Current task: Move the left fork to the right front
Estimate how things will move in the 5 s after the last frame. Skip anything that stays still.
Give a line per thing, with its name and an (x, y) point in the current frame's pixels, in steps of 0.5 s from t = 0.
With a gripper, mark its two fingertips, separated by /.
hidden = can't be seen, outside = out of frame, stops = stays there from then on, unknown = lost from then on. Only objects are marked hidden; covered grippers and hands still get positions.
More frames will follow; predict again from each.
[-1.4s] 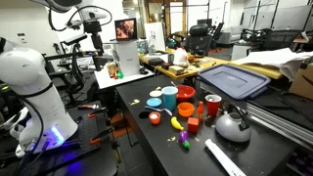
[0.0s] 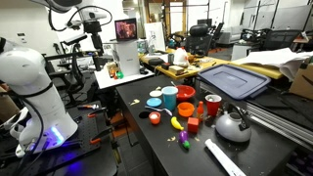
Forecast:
gripper: (102, 56)/(102, 53) (102, 57)/(103, 55) (112, 59)/(111, 56) (123, 58)/(121, 57) (134, 59)/(131, 58) (142, 60)/(139, 59) (150, 62)/(145, 61) (156, 64)/(150, 63) (162, 67)/(156, 66) (165, 70)/(160, 68) (167, 73)/(161, 71)

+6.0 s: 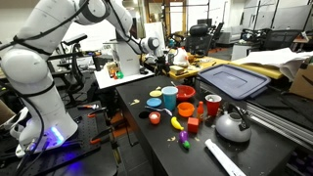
silver fork: (179, 90) (179, 90) (179, 90) (179, 90) (179, 90) (179, 90) (179, 90) (179, 90) (179, 90) (177, 88) (173, 85)
gripper: (169, 76)/(163, 75) (173, 78)/(167, 78) (178, 80)/(171, 80) (180, 81)/(171, 81) (179, 83)/(170, 83) (179, 85)/(170, 85) (180, 86)/(170, 86) (178, 87)/(170, 86) (175, 87)/(172, 86) (174, 86)/(174, 85) (170, 81)/(169, 81)

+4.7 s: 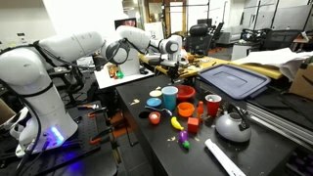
silver fork: (176, 87) (171, 84) (167, 84) (163, 83) (160, 82) (158, 81) (156, 79) (153, 79) (153, 80) (155, 82) (156, 88)
gripper: (173, 83)/(172, 83) (168, 81)/(168, 80) (165, 82)/(165, 82) (161, 83)/(161, 83) (159, 82)/(158, 82) (158, 81)/(158, 80) (156, 80)/(156, 79) (151, 80)/(151, 80) (153, 80)/(153, 80) (155, 83)/(155, 82) (157, 86)/(158, 85)

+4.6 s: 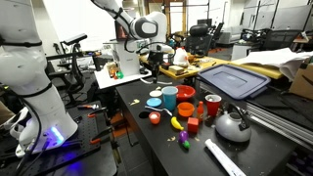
silver fork: (155, 82) (156, 89) (157, 96) (160, 103) (163, 108) (164, 112) (162, 118) (161, 125) (160, 132) (160, 139) (159, 141)
gripper: (155, 83)/(155, 83) (157, 87)/(158, 86) (157, 94)/(158, 94) (157, 102)/(158, 102) (161, 107)/(162, 107) (164, 110)/(165, 110) (161, 117)/(162, 117) (159, 126)/(160, 126) (158, 134)/(160, 134) (157, 133)/(168, 132) (161, 117)/(177, 113)

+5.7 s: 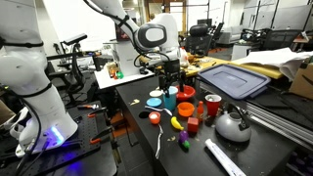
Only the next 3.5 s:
gripper: (169, 98)/(182, 92) (175, 76)/(183, 69) (177, 62)/(179, 57) (175, 53)/(172, 50) (169, 48)/(165, 46) (166, 39)/(162, 39) (165, 31)/(159, 32) (164, 27)/(157, 28)

